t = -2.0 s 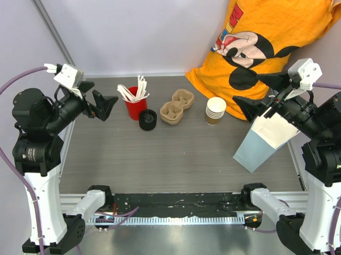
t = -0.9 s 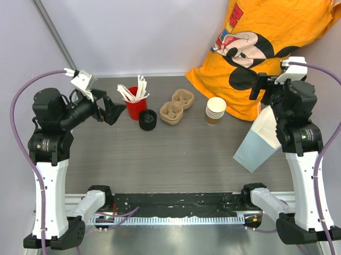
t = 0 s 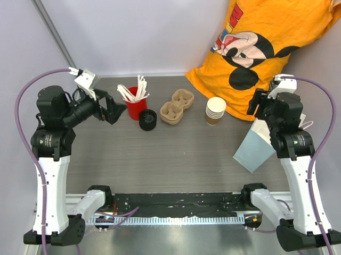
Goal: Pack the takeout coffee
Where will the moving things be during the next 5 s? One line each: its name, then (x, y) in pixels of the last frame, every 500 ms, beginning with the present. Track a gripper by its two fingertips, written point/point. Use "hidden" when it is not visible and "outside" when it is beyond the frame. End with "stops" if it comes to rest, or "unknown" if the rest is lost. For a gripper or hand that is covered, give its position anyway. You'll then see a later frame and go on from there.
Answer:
light blue paper bag: (268, 137) (268, 137) (268, 137) (245, 131) (226, 122) stops
robot's left gripper: (108, 92)/(127, 104) (110, 95)/(128, 106) (114, 97)/(131, 108) (117, 98)/(134, 110) (118, 99)/(134, 110) (137, 102)/(151, 116) (118, 94)/(137, 106) (102, 101)/(123, 109) (105, 102)/(126, 111) (107, 103)/(127, 112) (125, 95)/(142, 107)
robot's right gripper: (251, 101)/(268, 104) (251, 102)/(263, 103) (251, 100)/(266, 99) (248, 97)/(263, 94) (245, 99)/(260, 93) (234, 97)/(249, 87) (179, 87)/(188, 73) (169, 100)/(178, 88) (171, 106)/(179, 95) (174, 115)/(183, 103) (177, 98)/(190, 82)

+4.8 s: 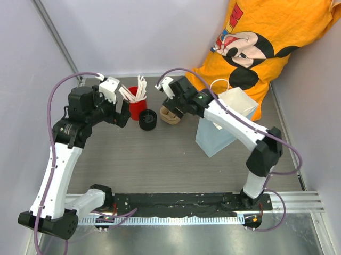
light blue paper bag: (225, 122) (225, 122) (225, 122) (225, 122) (225, 122) (225, 121) (224, 121) (218, 123) (201, 131) (172, 133) (151, 139)
robot's left gripper: (112, 104)/(131, 113) (153, 77)/(169, 90) (200, 75)/(211, 88) (204, 78)/(214, 90) (194, 69)/(207, 81) (207, 79)/(216, 93) (213, 90)/(215, 93) (204, 97)/(205, 98) (187, 106)/(188, 106) (157, 110)/(158, 110) (136, 120)/(137, 120)
robot's right gripper: (179, 110)/(189, 97) (200, 69)/(222, 54) (257, 73)/(287, 68) (263, 79)/(292, 76) (265, 80)/(294, 78) (265, 80)/(294, 78) (263, 81)/(291, 78) (262, 75)/(290, 73) (249, 73)/(275, 69) (232, 69)/(254, 64) (199, 74)/(215, 66)

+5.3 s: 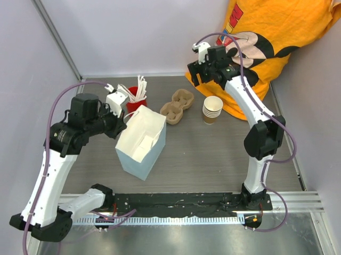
robot's left gripper: (126, 125)/(127, 125) (114, 127)/(127, 136) (109, 122)/(127, 132) (108, 119)/(126, 129) (107, 119)/(126, 129) (107, 119)/(126, 129) (108, 120)/(127, 130) stops
robot's right gripper: (192, 80)/(206, 73) (175, 103)/(185, 94) (175, 108)/(183, 98) (175, 110)/(182, 100) (174, 111)/(180, 103) (175, 109)/(178, 104) (175, 107)/(179, 102) (175, 105)/(179, 100) (174, 107)/(179, 100) (174, 109)/(179, 102) (175, 108)/(178, 103)

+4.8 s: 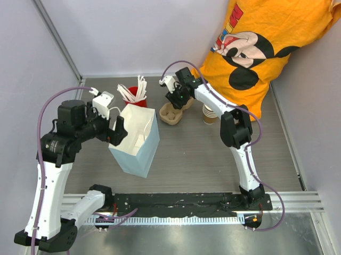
brown pulp cup carrier: (177, 106) (177, 106) (176, 104) (175, 93) (174, 80) (166, 80) (152, 93) (137, 105) (131, 116) (131, 122) (130, 125)
robot's left gripper: (109, 122)/(127, 132) (109, 122)/(127, 132) (109, 122)/(127, 132) (109, 122)/(127, 132) (109, 118)/(127, 128) (101, 108)/(122, 117) (73, 105)/(99, 107) (79, 108)/(104, 110) (84, 108)/(108, 111) (94, 109)/(115, 113) (103, 112)/(116, 114)
robot's right gripper: (174, 108)/(178, 103) (175, 108)/(178, 103) (175, 107)/(178, 102) (175, 101)/(178, 96) (179, 74)/(184, 68) (167, 79)/(172, 72) (145, 88)/(148, 82) (135, 104)/(136, 99) (131, 117)/(132, 113) (133, 122)/(134, 118) (133, 124)/(135, 119)

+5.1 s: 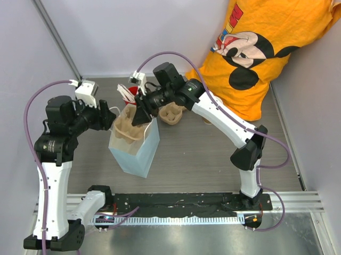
brown pulp cup carrier: (130, 125) (130, 128) (129, 132) (130, 136) (132, 138) (132, 139) (133, 140) (133, 141) (134, 142) (135, 143) (137, 145)
robot's left gripper: (103, 112)/(115, 114) (105, 112)/(115, 115) (109, 113)/(114, 115) (109, 114)/(113, 115) (105, 114)/(107, 115) stops
robot's right gripper: (133, 124)/(135, 119) (132, 128)/(135, 122) (132, 130)/(135, 123) (133, 134)/(135, 127) (134, 134)/(137, 128) (135, 136)/(138, 130) (136, 137)/(138, 130) (137, 137)/(139, 130) (138, 139)/(140, 132) (135, 140)/(140, 126) (134, 141)/(140, 122)

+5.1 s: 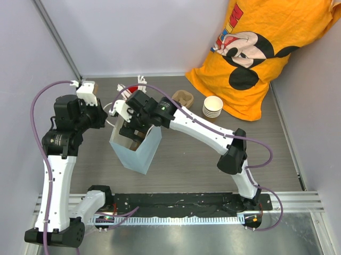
light blue paper bag: (136, 138) (136, 138) (136, 138) (136, 138) (136, 138) (136, 138) (137, 138) (145, 140) stops
brown pulp cup carrier: (137, 145) (138, 145) (139, 146) (139, 146) (139, 146) (140, 147) (140, 147) (148, 148) (148, 148) (148, 148) hidden
robot's left gripper: (105, 114)/(107, 114) (105, 114)/(107, 114) (104, 113)/(111, 113) (102, 107)/(117, 110) (105, 107)/(117, 110) (109, 108)/(113, 109) (109, 104)/(112, 105) (105, 95)/(111, 96) (108, 98)/(119, 101) (116, 105)/(127, 108) (122, 108)/(123, 109)
robot's right gripper: (134, 140)/(140, 120) (131, 128)/(138, 107) (140, 108)/(150, 85) (162, 126)/(166, 104) (155, 126)/(158, 105) (150, 116)/(151, 113) (150, 114)/(150, 114) (151, 110)/(151, 109) (157, 120)/(158, 102) (161, 134)/(159, 116) (156, 125)/(156, 125)

